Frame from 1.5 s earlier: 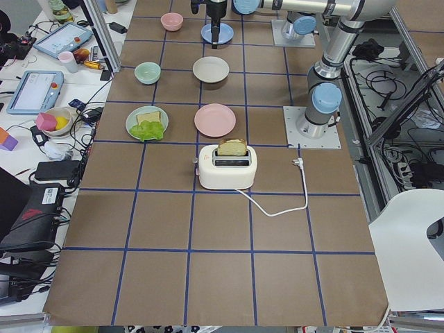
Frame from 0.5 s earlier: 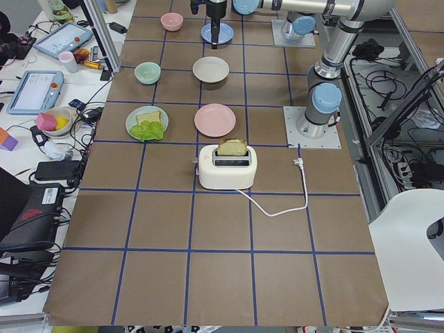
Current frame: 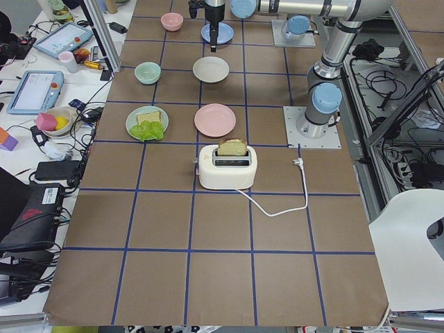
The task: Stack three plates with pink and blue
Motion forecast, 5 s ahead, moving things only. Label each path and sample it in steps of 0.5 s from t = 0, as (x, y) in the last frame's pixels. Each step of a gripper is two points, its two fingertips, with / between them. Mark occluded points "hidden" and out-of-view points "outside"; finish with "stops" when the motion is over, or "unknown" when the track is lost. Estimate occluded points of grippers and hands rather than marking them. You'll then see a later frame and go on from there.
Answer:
robot's left gripper: (213, 53)/(214, 40) (211, 66)/(211, 53) (208, 83)/(208, 71) (206, 94)/(206, 84) (205, 100)/(205, 92) (209, 105)/(208, 98) (210, 107)/(209, 100) (211, 108)/(210, 102) (212, 109)/(211, 105) stops
robot's right gripper: (211, 5)/outside (211, 12)/(214, 4) (212, 19)/(214, 11) (214, 27)/(217, 20) (216, 29)/(217, 25) (217, 28)/(217, 27) (217, 27)/(218, 26) (217, 25)/(217, 24) (216, 24)/(216, 23) (215, 20)/(215, 20) (215, 19)/(215, 18)

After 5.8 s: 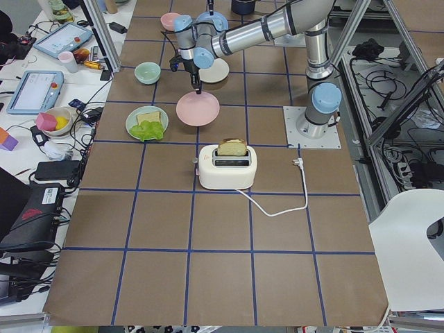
pink plate: (198, 109) (193, 91) (196, 80) (201, 70) (205, 64) (209, 65) (210, 66) stops
robot's left gripper: (200, 95)/(200, 95) (194, 80)/(194, 80) (198, 67)/(198, 66) (201, 57)/(201, 57) (203, 54)/(203, 53) (206, 56)/(206, 56) (208, 56)/(208, 56) (207, 57)/(207, 57) (207, 58)/(207, 57) (207, 58)/(207, 57) (205, 49)/(202, 44)

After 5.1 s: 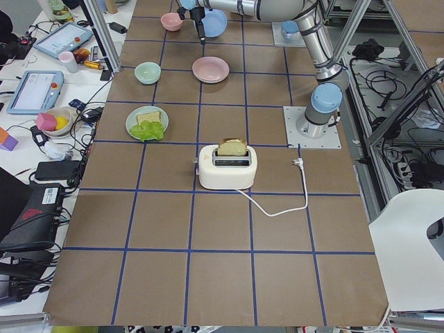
blue plate: (211, 23) (211, 29) (211, 34) (211, 41) (211, 48) (211, 56) (211, 62) (211, 65) stops
robot's left gripper: (204, 46)/(201, 41) (194, 37)/(193, 31) (191, 45)/(193, 37) (202, 53)/(204, 46) (212, 52)/(213, 45) (219, 53)/(219, 43) (222, 48)/(221, 36) (220, 47)/(220, 34) (218, 47)/(217, 33) (216, 43)/(216, 30) (216, 43)/(215, 30)
robot's right gripper: (212, 12)/(212, 12) (213, 14)/(213, 14) (214, 24)/(214, 24) (215, 31)/(215, 31) (214, 41)/(214, 40) (215, 48)/(215, 47) (215, 54)/(216, 53) (214, 55)/(214, 54) (212, 54)/(213, 52) (203, 37)/(204, 33) (198, 18)/(199, 12)

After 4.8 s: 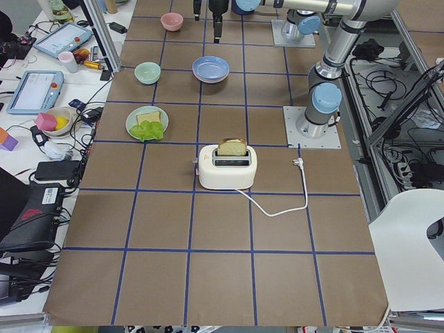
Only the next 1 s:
robot's right gripper: (199, 24)/(200, 18) (201, 8)/(201, 1) outside

